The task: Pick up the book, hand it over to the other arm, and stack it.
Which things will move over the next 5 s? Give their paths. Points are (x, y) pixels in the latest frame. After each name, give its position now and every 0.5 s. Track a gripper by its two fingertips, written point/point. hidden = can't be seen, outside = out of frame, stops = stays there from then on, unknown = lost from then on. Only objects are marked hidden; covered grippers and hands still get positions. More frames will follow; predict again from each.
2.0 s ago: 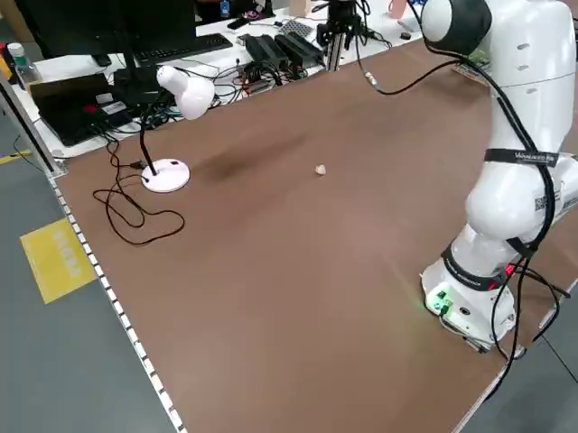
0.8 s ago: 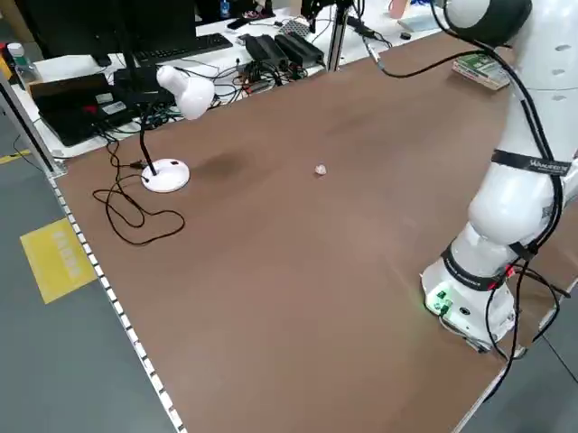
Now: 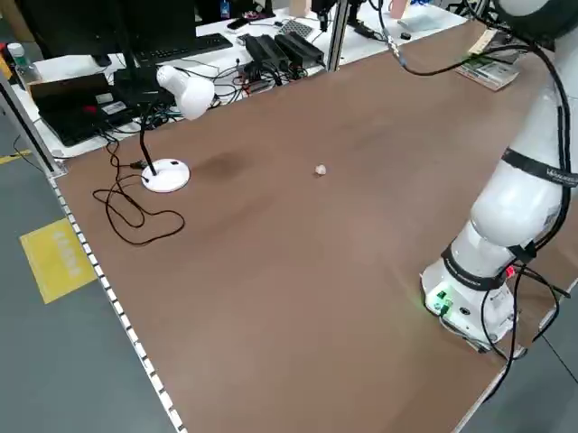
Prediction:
dark book with cream label: (496, 44) (495, 46) (494, 48) (493, 50) (494, 51) (494, 53) (494, 54) (494, 55) (493, 57) stops
left gripper: (323, 31)/(352, 25) (332, 31)/(361, 25) (340, 31)/(370, 25) (349, 32)/(378, 24) (346, 36)/(376, 28) stops
right gripper: (503, 39)/(505, 42) (502, 41)/(504, 44) (500, 42)/(502, 46) (499, 44)/(501, 48) (499, 47)/(502, 51) (499, 48)/(502, 52) (499, 49)/(502, 53) stops

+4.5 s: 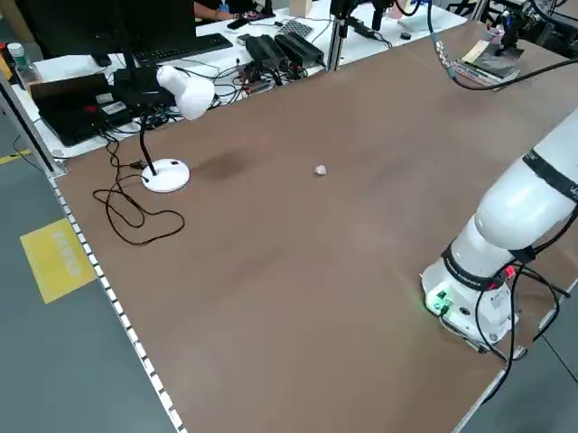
left gripper: (343, 37)/(376, 31) (343, 37)/(376, 31) (343, 37)/(376, 31) (343, 37)/(376, 31) (343, 37)/(376, 31) (343, 33)/(376, 27) (342, 28)/(376, 23) (339, 21)/(373, 16) (331, 12)/(366, 6) stops
right gripper: (498, 53)/(500, 57) (498, 51)/(502, 57) (498, 50)/(503, 58) (500, 48)/(505, 57) (502, 46)/(507, 55) (498, 38)/(503, 46) (492, 30)/(498, 37) (487, 23)/(494, 30) stops

